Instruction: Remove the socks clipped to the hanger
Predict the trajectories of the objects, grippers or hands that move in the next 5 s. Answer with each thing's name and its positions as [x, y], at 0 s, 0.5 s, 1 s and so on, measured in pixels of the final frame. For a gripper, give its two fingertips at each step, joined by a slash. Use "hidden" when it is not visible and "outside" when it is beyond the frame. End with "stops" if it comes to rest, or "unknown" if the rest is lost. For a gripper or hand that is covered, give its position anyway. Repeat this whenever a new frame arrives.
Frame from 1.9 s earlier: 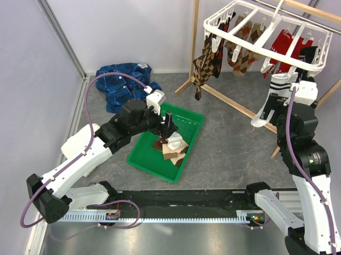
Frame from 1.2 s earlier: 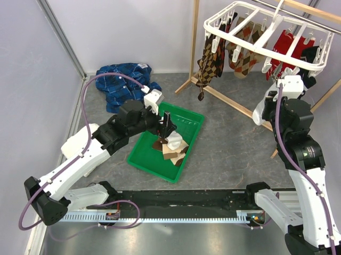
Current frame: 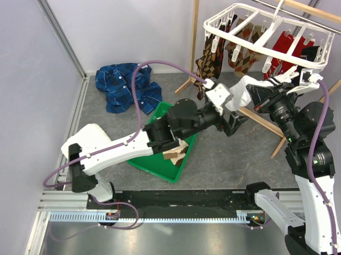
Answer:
white sock with black stripes: [251, 89] [254, 92] [249, 96] [239, 96] [238, 100] [237, 102] [235, 106] [207, 133] [174, 138] [167, 145] [166, 147]
black sock with white stripes: [300, 81] [297, 84] [291, 90] [282, 97] [283, 98] [280, 100] [283, 98] [280, 99] [283, 96] [289, 93] [290, 92]
black sock with white stripes: [306, 77] [304, 79] [300, 84] [291, 93] [291, 95] [288, 97] [289, 96] [288, 95] [292, 92] [299, 89] [299, 87]
black sock with white stripes: [310, 72] [309, 74] [307, 78] [299, 87] [300, 89] [298, 90] hidden hidden hidden [309, 85] [306, 82]
robot's left gripper: [232, 99]/[248, 117] [248, 108]/[248, 108] [234, 106]/[234, 106] [230, 110]/[230, 110] [230, 118]/[230, 118] [231, 119]/[231, 119] [231, 120]/[231, 120] [213, 124]/[213, 124] [173, 143]/[173, 143] [158, 141]/[168, 142] [157, 121]/[173, 127]
robot's right gripper: [249, 85]/[249, 85] [249, 92]/[255, 93] [288, 82]/[308, 85] [266, 78]/[284, 83] [264, 75]/[281, 80] [260, 69]/[274, 75] [264, 67]/[268, 69] [259, 71]/[264, 73] [250, 79]/[268, 82] [252, 101]/[274, 102] [254, 110]/[277, 114]

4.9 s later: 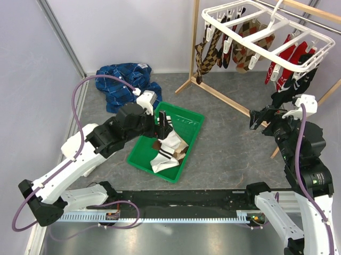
black sock with white stripes: [290, 92] [292, 92] [292, 90] [294, 90] [293, 91] [277, 103] [264, 101] [257, 101] [257, 98] [251, 94] [247, 95]
black sock with white stripes: [298, 87] [303, 87] [300, 84] [304, 84] [303, 84] [304, 85] [301, 87] [300, 89] [298, 90] [290, 96] [284, 100]
black sock with white stripes: [304, 82] [313, 82] [306, 79] [311, 79] [310, 78] [312, 79] [309, 82] [310, 85] [307, 86] [303, 88] [297, 94]
robot's left gripper: [155, 124]/[172, 128] [157, 121]/[172, 130] [152, 119]/[168, 130] [151, 119]/[167, 130] [151, 119]/[167, 130] [161, 116]/[175, 128] [201, 105]/[213, 119] [232, 105]/[243, 121] [240, 111]/[240, 111] [232, 105]/[232, 105] [230, 106]/[230, 106]
robot's right gripper: [252, 110]/[274, 112] [261, 111]/[283, 117] [273, 109]/[296, 117] [280, 105]/[302, 113] [283, 106]/[283, 106] [268, 102]/[268, 102] [249, 101]/[249, 101] [246, 101]/[246, 101] [247, 103]/[261, 103] [289, 81]/[312, 86] [281, 71]/[300, 79]

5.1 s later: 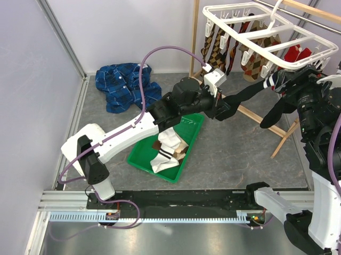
black sock with white stripes: [247, 96] [247, 105] [236, 118] [223, 132] [188, 131] [163, 145] [161, 146] stops
black sock with white stripes: [283, 101] [282, 101] [282, 101] [282, 101] [288, 97] [294, 94] [293, 94] [297, 91] [293, 92] [276, 100] [257, 98]
black sock with white stripes: [296, 95] [295, 95] [295, 95] [296, 94] [301, 91] [306, 88] [305, 88] [308, 87] [305, 88] [308, 86] [307, 85]
robot's left gripper: [230, 107]/[230, 107] [234, 116]/[234, 116] [239, 122]/[239, 122] [235, 123]/[235, 123] [189, 123]/[189, 123] [160, 147]/[170, 148] [161, 121]/[179, 124] [162, 116]/[179, 122] [165, 118]/[180, 126] [169, 117]/[183, 125] [195, 119]/[208, 132]
robot's right gripper: [282, 71]/[300, 79] [283, 68]/[298, 78] [287, 69]/[294, 74] [290, 76]/[290, 76] [279, 81]/[304, 89] [271, 103]/[296, 107] [264, 111]/[288, 118] [265, 103]/[287, 111] [278, 103]/[279, 103] [266, 105]/[266, 105] [248, 102]/[248, 102]

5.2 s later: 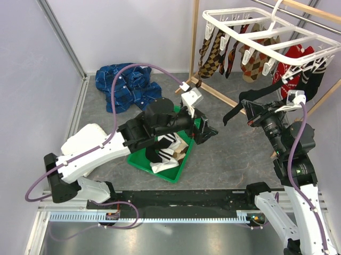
black sock with white stripes: [254, 98] [253, 97] [252, 96] [254, 98] [258, 100] [262, 103] [259, 103] [256, 104] [255, 104] [257, 105] [258, 104]
black sock with white stripes: [305, 86] [304, 87] [303, 88] [299, 92] [297, 94] [295, 96] [292, 97] stops
robot's left gripper: [205, 116]/[218, 131] [227, 109]/[236, 120] [229, 113]/[229, 113] [229, 121]/[229, 121] [239, 123]/[239, 123] [238, 124]/[238, 124] [231, 125]/[231, 125] [230, 125]/[230, 125] [230, 125]/[230, 125] [233, 127]/[233, 127] [235, 128]/[235, 128]
robot's right gripper: [244, 100]/[244, 100] [241, 98]/[241, 98] [255, 100]/[262, 103] [316, 89]/[325, 96] [307, 73]/[318, 81] [293, 66]/[305, 74] [289, 65]/[302, 73] [286, 66]/[298, 73] [286, 67]/[301, 77] [291, 66]/[305, 76] [287, 63]/[303, 73]

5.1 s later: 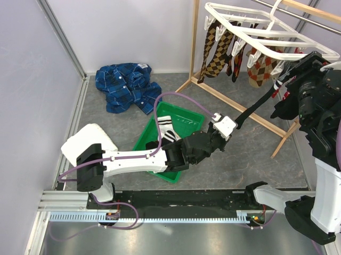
black sock with white stripes: [258, 104] [259, 104] [258, 104] [258, 105] [257, 104] [256, 101] [256, 102] [257, 102] [251, 104] [228, 110] [206, 116]
black sock with white stripes: [291, 99] [291, 97] [290, 98] [288, 98] [283, 96] [285, 96] [284, 96] [283, 96] [283, 96] [283, 98] [284, 99]
white clip hanger: [272, 32] [271, 32] [270, 32] [268, 31] [263, 28] [263, 29] [264, 29] [264, 29] [265, 29] [268, 30] [270, 31]
robot's left gripper: [235, 128]/[235, 128] [234, 127]/[234, 127] [234, 128]/[234, 128] [235, 129]/[235, 129] [235, 129]/[235, 129] [236, 130]/[236, 130] [235, 129]/[235, 129] [235, 129]/[235, 129] [234, 128]/[234, 128] [234, 128]/[234, 128] [206, 122]/[206, 122]
robot's right gripper: [289, 62]/[305, 73] [295, 63]/[312, 72] [289, 71]/[304, 79] [283, 66]/[297, 73] [282, 63]/[294, 69] [287, 62]/[291, 64] [282, 61]/[295, 67] [289, 61]/[291, 62] [285, 60]/[293, 64] [291, 61]/[291, 61] [273, 67]/[293, 76]

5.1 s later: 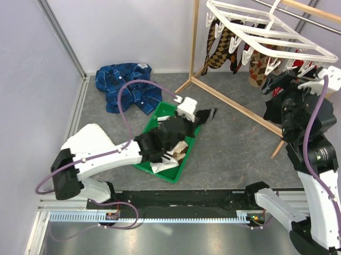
black sock with white stripes: [201, 117] [168, 136] [164, 139] stops
black sock with white stripes: [285, 99] [293, 94] [298, 96] [297, 94] [298, 94] [301, 93] [302, 92] [303, 91] [299, 91] [280, 91] [264, 91]
robot's left gripper: [199, 118]/[199, 118] [172, 120]/[172, 120] [171, 141]/[171, 141] [168, 136]/[179, 136] [168, 124]/[182, 128] [160, 122]/[174, 130] [160, 124]/[173, 132] [160, 124]/[173, 132] [161, 124]/[174, 132] [168, 118]/[180, 126] [199, 106]/[209, 117]
robot's right gripper: [271, 72]/[293, 81] [255, 109]/[276, 112] [225, 144]/[242, 139] [223, 146]/[239, 147] [223, 139]/[238, 144] [248, 119]/[268, 126] [270, 105]/[291, 114] [287, 103]/[287, 103] [285, 104]/[285, 104] [267, 95]/[267, 95] [248, 94]/[248, 94]

